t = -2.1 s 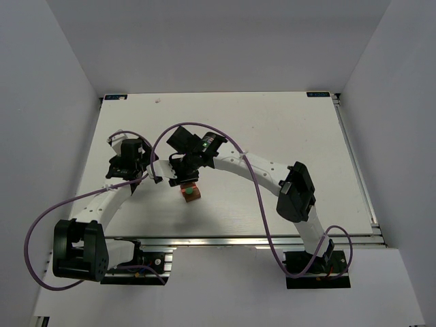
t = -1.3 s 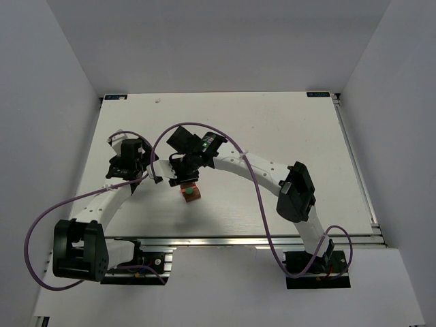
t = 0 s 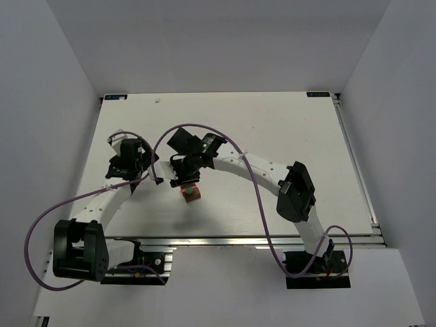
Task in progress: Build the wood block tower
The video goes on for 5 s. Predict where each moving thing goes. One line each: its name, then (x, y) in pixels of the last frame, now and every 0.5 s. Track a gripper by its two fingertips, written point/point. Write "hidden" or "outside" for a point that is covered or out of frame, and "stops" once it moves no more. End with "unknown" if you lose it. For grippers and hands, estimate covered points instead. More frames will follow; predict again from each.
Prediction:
small olive wood block: hidden hidden hidden hidden hidden hidden (270, 174) (270, 174) (270, 174) (269, 174) (254, 171)
robot's right gripper: (184, 184)/(181, 177) (184, 185)/(180, 175) (184, 185)/(180, 174) (183, 185)/(179, 173) (184, 187)/(178, 172) (184, 184)/(177, 161) (242, 151)/(260, 138) (262, 168)/(279, 166) (263, 171)/(276, 170) (266, 171)/(272, 171) (258, 167)/(264, 165)

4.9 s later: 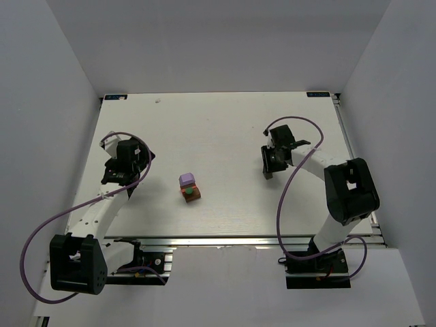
small olive wood block: (268, 175) (220, 160) (190, 157) (185, 165) hidden hidden hidden hidden hidden hidden hidden
robot's right gripper: (264, 172)/(271, 171) (221, 153)/(225, 147) (194, 166)/(193, 159) (184, 175)/(183, 167) (184, 173)/(183, 166) (184, 175)/(183, 167) (185, 177)/(183, 170) stops

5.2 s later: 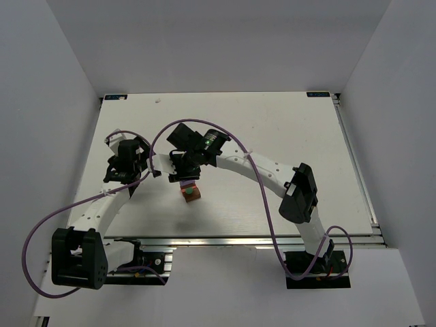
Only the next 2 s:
robot's right gripper: (184, 180)/(182, 171) (186, 183)/(182, 169) (186, 186)/(180, 163) (253, 141)/(272, 133) (286, 156)/(305, 163)

